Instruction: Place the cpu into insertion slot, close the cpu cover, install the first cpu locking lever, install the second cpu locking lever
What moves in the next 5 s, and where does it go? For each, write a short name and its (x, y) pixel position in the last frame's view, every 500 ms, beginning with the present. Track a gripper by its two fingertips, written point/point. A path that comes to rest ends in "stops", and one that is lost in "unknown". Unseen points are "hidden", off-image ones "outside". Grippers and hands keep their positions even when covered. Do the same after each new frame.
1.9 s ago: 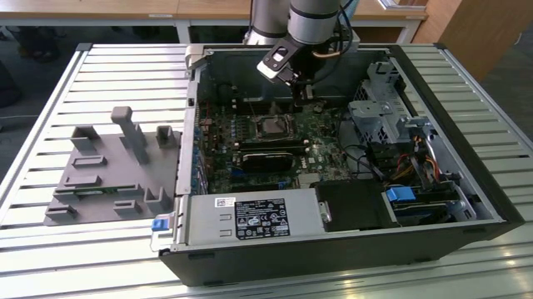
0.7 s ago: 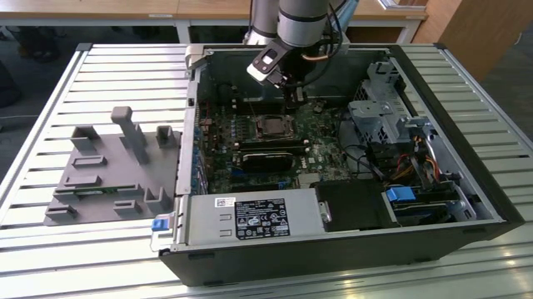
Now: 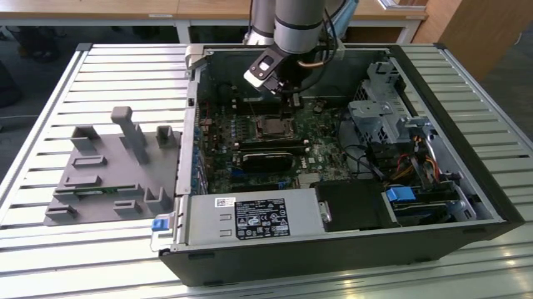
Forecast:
first metal cpu locking lever: (286, 125) (283, 126) (281, 128) (279, 129) (277, 131) stops
gripper: (285, 123)/(285, 123) (279, 124)/(279, 124) (275, 125)/(275, 125) (271, 126)/(271, 126) stops

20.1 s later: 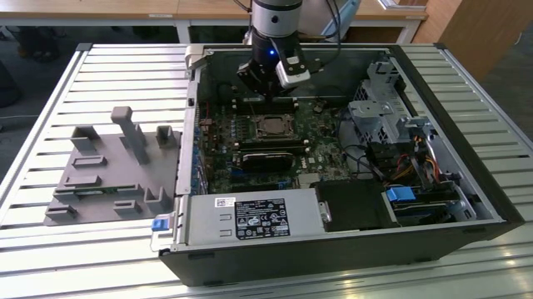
gripper: (269, 114)/(268, 114) (264, 114)/(264, 114) (263, 113)/(263, 113) (264, 111)/(263, 111) (264, 109)/(263, 109) (264, 109)/(263, 109) (263, 109)/(263, 109) (263, 109)/(263, 109) (260, 109)/(260, 109) (253, 110)/(252, 110) (248, 110)/(248, 110)

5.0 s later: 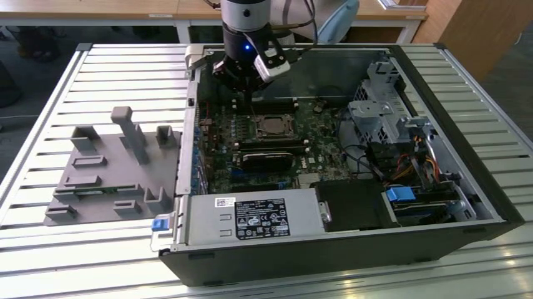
second metal cpu locking lever: (252, 107) (252, 107) (252, 107) (252, 107) (252, 107) (253, 107) (255, 106) (258, 107) (262, 108) stops
gripper: (248, 110)/(248, 110) (245, 110)/(245, 110) (243, 109)/(243, 109) (242, 107)/(242, 107) (242, 105)/(242, 105) (245, 105)/(245, 105) (251, 105)/(250, 105) (260, 104)/(260, 104) (264, 105)/(264, 105) stops

